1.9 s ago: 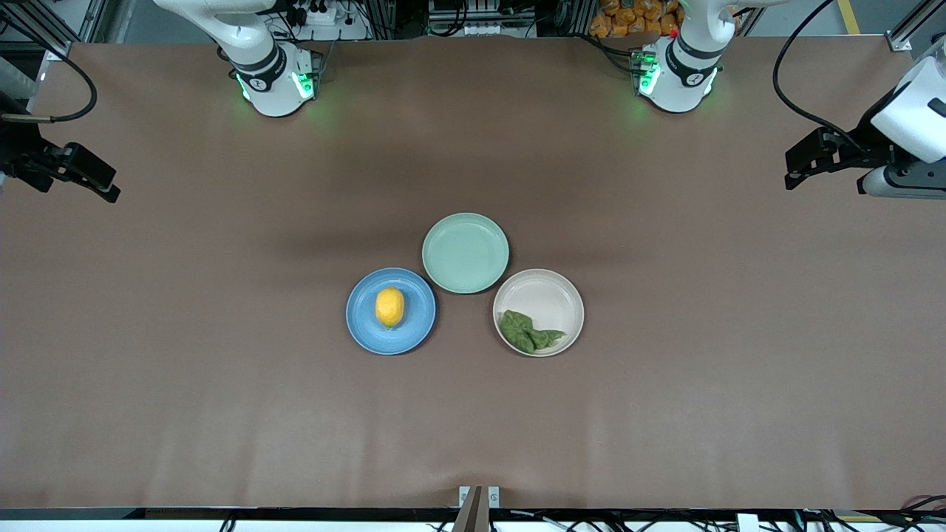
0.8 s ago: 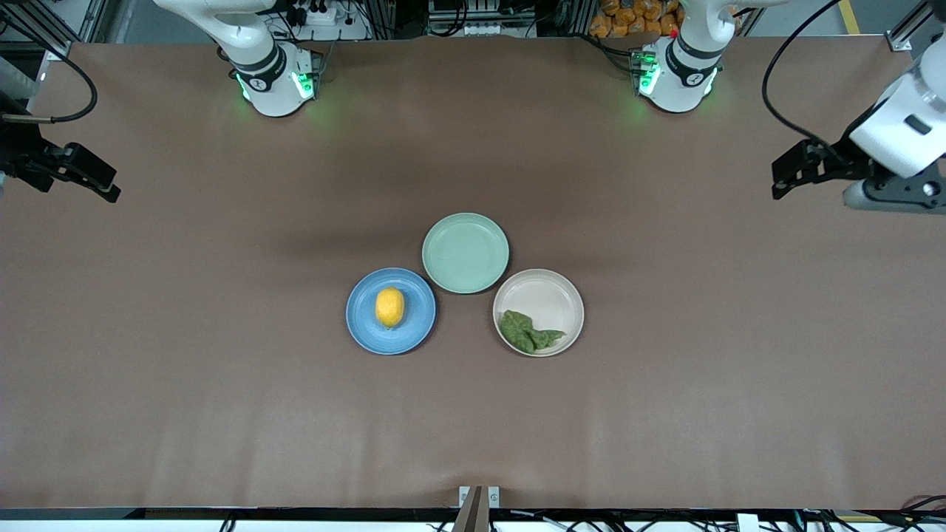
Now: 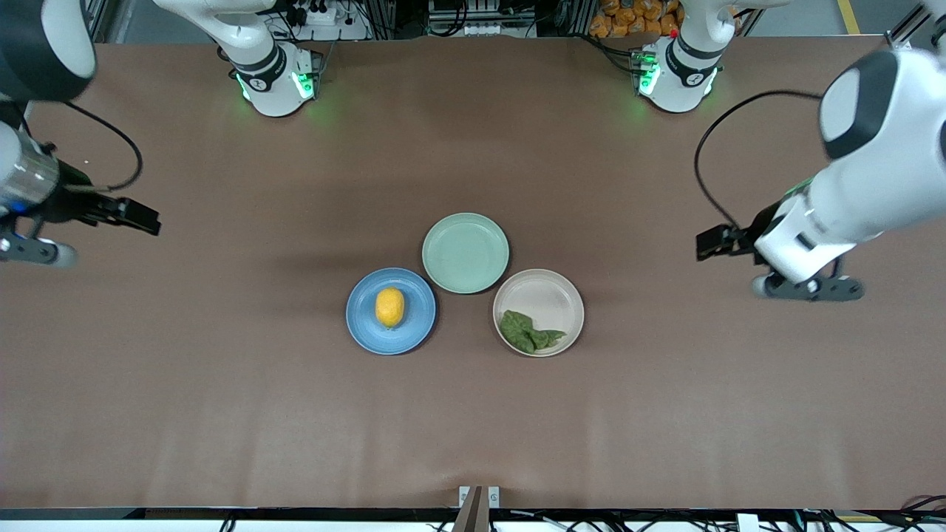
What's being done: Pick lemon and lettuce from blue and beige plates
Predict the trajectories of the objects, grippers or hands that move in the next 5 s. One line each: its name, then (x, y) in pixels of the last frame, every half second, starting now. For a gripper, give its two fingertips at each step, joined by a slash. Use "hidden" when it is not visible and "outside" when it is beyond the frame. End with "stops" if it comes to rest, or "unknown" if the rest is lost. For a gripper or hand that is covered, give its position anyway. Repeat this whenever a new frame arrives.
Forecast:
robot's left gripper: (698, 258)/(751, 260) (653, 289)/(700, 291) (614, 305)/(658, 302) (573, 314)/(614, 303) (528, 329)/(564, 313) (515, 340)/(549, 323) (510, 337)/(542, 321) (506, 343)/(539, 327) (515, 342)/(526, 337) (523, 340)/(525, 340) (534, 336)/(535, 336)
robot's right gripper: (102, 221)/(158, 230) (165, 251)/(214, 256) (226, 282)/(273, 284) (289, 309)/(333, 310) (322, 317)/(364, 319) (344, 317)/(383, 320) (358, 310)/(397, 314) (367, 309)/(405, 312) (368, 311)/(405, 313) (379, 311)/(403, 313) (377, 309)/(401, 312)

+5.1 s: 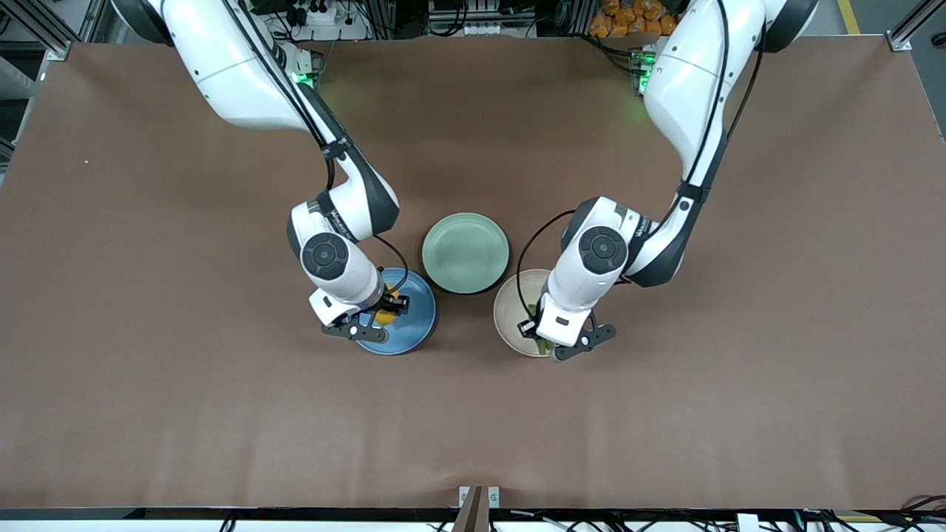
yellow lemon: (384, 306) (352, 309) (304, 311) (255, 313) (232, 306) (210, 299) (219, 294) stops
green lettuce leaf: (544, 330) (574, 327) (611, 317) (649, 306) (684, 307) (720, 309) (720, 308) (720, 312) (670, 332) stops
robot's left gripper: (537, 336)/(538, 335) (568, 337)/(569, 336) (606, 324)/(608, 323) (640, 309)/(642, 309) (682, 312)/(684, 311) (712, 317)/(714, 316) (716, 314)/(718, 314) (719, 313)/(729, 312) (717, 310)/(759, 304) (701, 295)/(747, 288) (697, 275)/(741, 269)
robot's right gripper: (373, 307)/(398, 311) (342, 312)/(369, 315) (290, 313)/(317, 314) (244, 320)/(271, 320) (214, 314)/(242, 312) (200, 304)/(226, 300) (209, 300)/(234, 296) (214, 301)/(238, 298) (204, 300)/(242, 295) (177, 285)/(219, 279) (161, 274)/(205, 267)

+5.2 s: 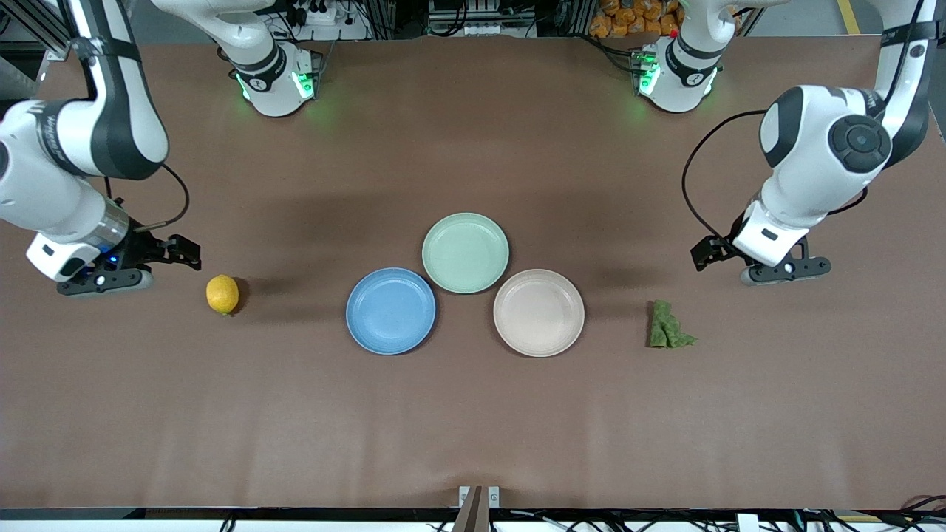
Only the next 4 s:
robot's left gripper: (699, 268)/(744, 262) (715, 258)/(763, 252) (744, 242)/(798, 236) (756, 209)/(813, 202) (769, 195)/(830, 189) (776, 185)/(838, 180) (778, 179)/(842, 176) stops
robot's right gripper: (151, 273)/(197, 265) (125, 262)/(176, 253) (93, 243)/(149, 231) (73, 242)/(132, 231) (61, 229)/(123, 222) (51, 225)/(115, 221) (57, 217)/(120, 214) stops

